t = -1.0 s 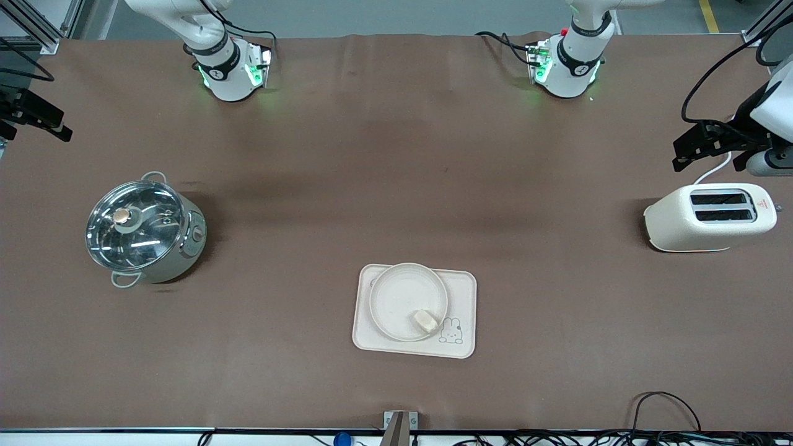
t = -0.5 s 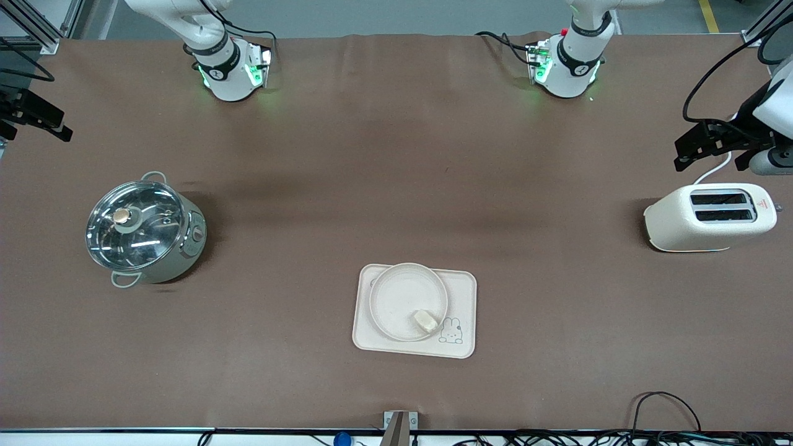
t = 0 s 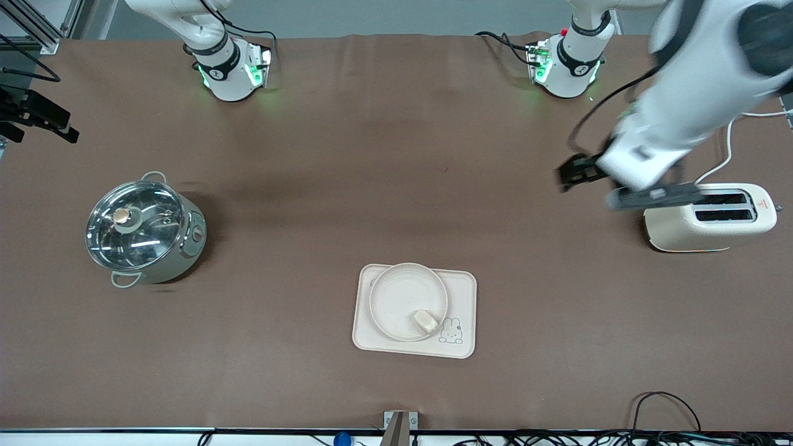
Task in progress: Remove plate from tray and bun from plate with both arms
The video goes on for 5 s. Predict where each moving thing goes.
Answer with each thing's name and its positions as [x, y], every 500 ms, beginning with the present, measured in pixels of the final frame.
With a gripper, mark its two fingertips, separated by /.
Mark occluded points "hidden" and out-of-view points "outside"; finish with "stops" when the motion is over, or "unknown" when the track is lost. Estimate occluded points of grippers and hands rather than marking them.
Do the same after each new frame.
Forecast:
round cream plate: [409, 301] [409, 301] [409, 301] [409, 301] [409, 301] [409, 301] [409, 301] [410, 303] [413, 265] [416, 217] [413, 219]
small white bun: [425, 321] [425, 321] [425, 321] [425, 321] [425, 321] [425, 321] [425, 321] [426, 323] [430, 282] [434, 232] [430, 233]
robot's left gripper: [564, 188]/[611, 185] [449, 270]/[487, 269] [474, 283]/[513, 280] [523, 198]/[571, 197] [534, 191]/[581, 192] [530, 178]/[578, 179] [532, 178]/[581, 180] [532, 178]/[581, 180] [532, 178]/[581, 180] [532, 178]/[581, 179] [533, 168]/[582, 169]
robot's right gripper: [24, 138]/[75, 139] [84, 177]/[130, 172] [149, 209]/[188, 203] [226, 236]/[262, 233] [302, 258]/[334, 259] [346, 280]/[376, 284] [365, 295]/[383, 297] [372, 301]/[374, 301] [376, 264]/[377, 264] [380, 219]/[382, 218] [373, 215]/[389, 216]

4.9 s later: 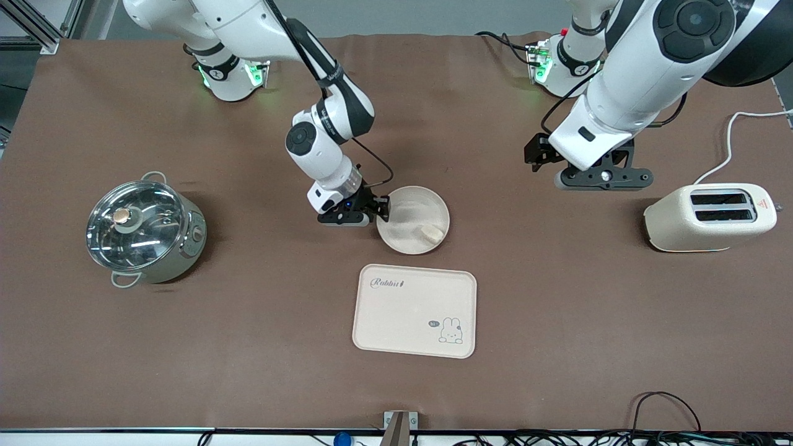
small white bun: [430, 233] hidden hidden hidden hidden hidden hidden [541, 263] stops
robot's left gripper: [535, 167]/[583, 168] [461, 204]/[501, 202] [426, 240]/[460, 234] [413, 235]/[444, 229] [418, 237]/[440, 233] [428, 237]/[431, 236] [478, 246]/[481, 246] [538, 264]/[543, 263] [530, 275]/[558, 273] [562, 254]/[606, 251] [635, 191]/[687, 187]
robot's right gripper: [373, 219]/[387, 218] [284, 195]/[316, 199] [96, 184]/[138, 184] [15, 160]/[70, 162] [30, 159]/[84, 159] [40, 156]/[94, 155] [40, 153]/[94, 152] [40, 153]/[94, 152] [41, 153]/[95, 152] [39, 153]/[93, 152] [19, 151]/[72, 153]

